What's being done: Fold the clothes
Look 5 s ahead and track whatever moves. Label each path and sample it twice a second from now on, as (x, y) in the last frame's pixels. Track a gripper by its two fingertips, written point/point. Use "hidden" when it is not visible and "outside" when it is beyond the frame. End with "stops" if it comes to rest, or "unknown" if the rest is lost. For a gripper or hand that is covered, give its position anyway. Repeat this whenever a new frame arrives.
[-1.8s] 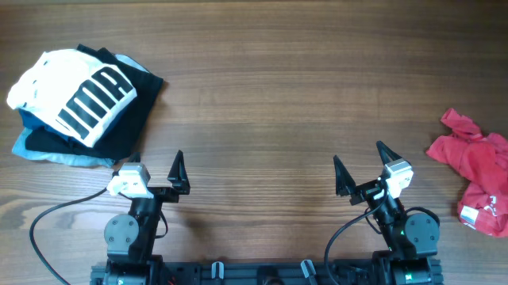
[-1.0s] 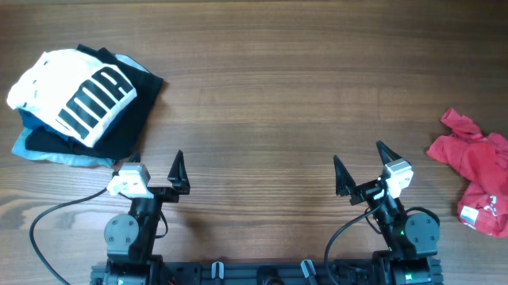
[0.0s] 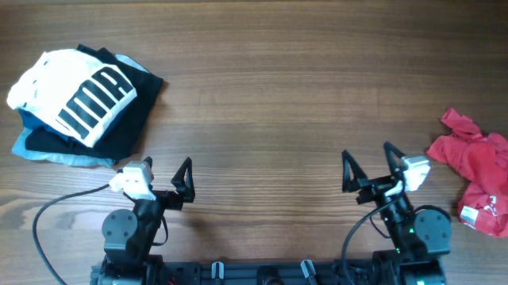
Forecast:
red t-shirt: (481, 171) (481, 171) (481, 171) (463, 159) (417, 128) (383, 111) (368, 114) (356, 116) (356, 113) (346, 114) (314, 130)
robot's left gripper: (151, 158)/(187, 159) (149, 156)/(187, 151) (155, 166)/(192, 156) (155, 165)/(192, 155) (155, 152)/(192, 143) (155, 152)/(192, 143) (155, 151)/(192, 142) (155, 151)/(192, 142) (155, 155)/(192, 146) (155, 156)/(192, 146) (161, 156)/(197, 147)
robot's right gripper: (347, 152)/(385, 143) (355, 131)/(396, 134) (400, 125)/(435, 146) (438, 146)/(457, 165) (398, 70)/(398, 70) (380, 36)/(381, 37) (310, 7)/(310, 7) (384, 79)/(418, 99) (373, 159)/(397, 173) (343, 173)/(344, 173) (262, 200)/(269, 200)

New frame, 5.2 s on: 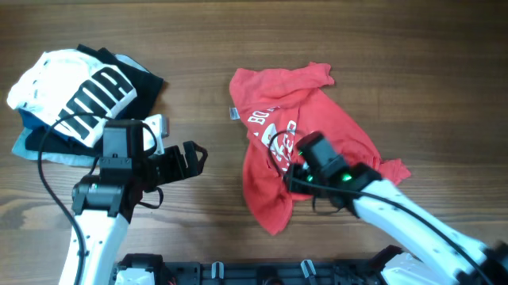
red t-shirt: (302, 137) (300, 138) (297, 138) (296, 139) (286, 138) (269, 136) (267, 128) (276, 133) stops
robot's left gripper: (171, 161)/(205, 153) (215, 177)/(244, 168) (247, 198)/(268, 191) (249, 198)/(252, 197) (204, 164)/(204, 164) (197, 166)/(197, 166) (191, 172)/(191, 172) (179, 174)/(179, 174) stops
robot's right gripper: (284, 182)/(297, 183) (329, 150)/(345, 156) (331, 154)/(347, 160) (333, 159)/(349, 164) (348, 182)/(367, 191) (317, 190)/(331, 194) (377, 114)/(383, 117) (399, 146)/(415, 157) (377, 160)/(379, 162) (372, 151)/(386, 161) (378, 153)/(378, 153)

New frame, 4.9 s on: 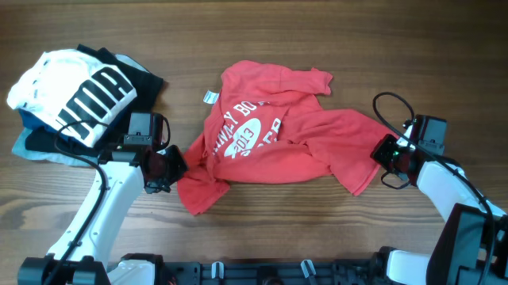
red t-shirt: (277, 134) (280, 126) (280, 133) (280, 133) (278, 130) (277, 129) (276, 129) (280, 131) (287, 135) stops
robot's left gripper: (178, 174)/(179, 174) (173, 174)/(173, 174) (167, 174)/(168, 174) (167, 173)/(167, 173) stops
robot's right gripper: (377, 152)/(378, 152) (435, 97)/(435, 97) (409, 117)/(423, 125) (368, 137)/(387, 145) (374, 135)/(375, 135) (368, 128)/(387, 138) (365, 149)/(381, 155) (364, 155)/(365, 155) (366, 176)/(372, 180) (370, 183)/(379, 190) (366, 187)/(366, 188)

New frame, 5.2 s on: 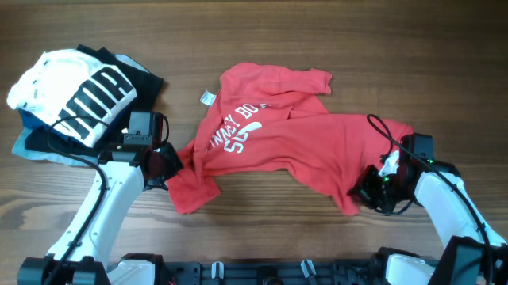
red t-shirt: (290, 137) (276, 134) (275, 137) (273, 142) (279, 145) stops
robot's left gripper: (167, 171)/(169, 170) (167, 172)/(169, 171) (167, 172)/(168, 172) (135, 142)/(135, 142) (168, 167)/(168, 167) (186, 187)/(189, 186) (187, 188)/(190, 187) (187, 187)/(191, 186) stops
robot's right gripper: (351, 193)/(351, 193) (362, 140)/(362, 140) (350, 197)/(350, 197) (413, 141)/(413, 141) (373, 139)/(373, 139) (350, 111)/(355, 114) (368, 134)/(374, 137) (368, 138)/(383, 143) (369, 135)/(390, 142) (367, 129)/(385, 137) (362, 130)/(378, 137)

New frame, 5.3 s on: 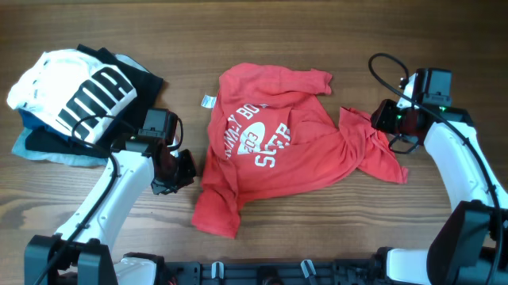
robot's right gripper: (374, 118)/(388, 124) (359, 132)/(373, 137) (372, 129)/(389, 137) (375, 119)/(395, 128) (359, 127)/(375, 133) (360, 130)/(370, 134) (366, 130)/(370, 131) (367, 130)/(372, 132) (369, 130)/(369, 130) (380, 136)/(381, 136) (377, 135)/(378, 136)

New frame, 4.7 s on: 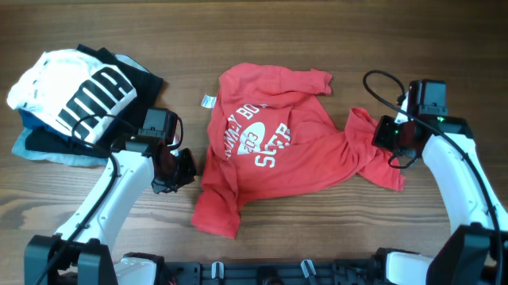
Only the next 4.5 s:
robot's left gripper: (187, 182)/(192, 179) (187, 181)/(193, 179) (187, 180)/(193, 178) (187, 181)/(193, 178) (182, 187)/(196, 181) (204, 188)/(216, 183) (220, 202)/(235, 201) (226, 200)/(237, 199) (229, 202)/(239, 201) (234, 199)/(234, 199)
robot's right gripper: (383, 139)/(383, 139) (377, 130)/(377, 130) (372, 134)/(379, 136) (376, 140)/(376, 140) (381, 160)/(381, 160) stops

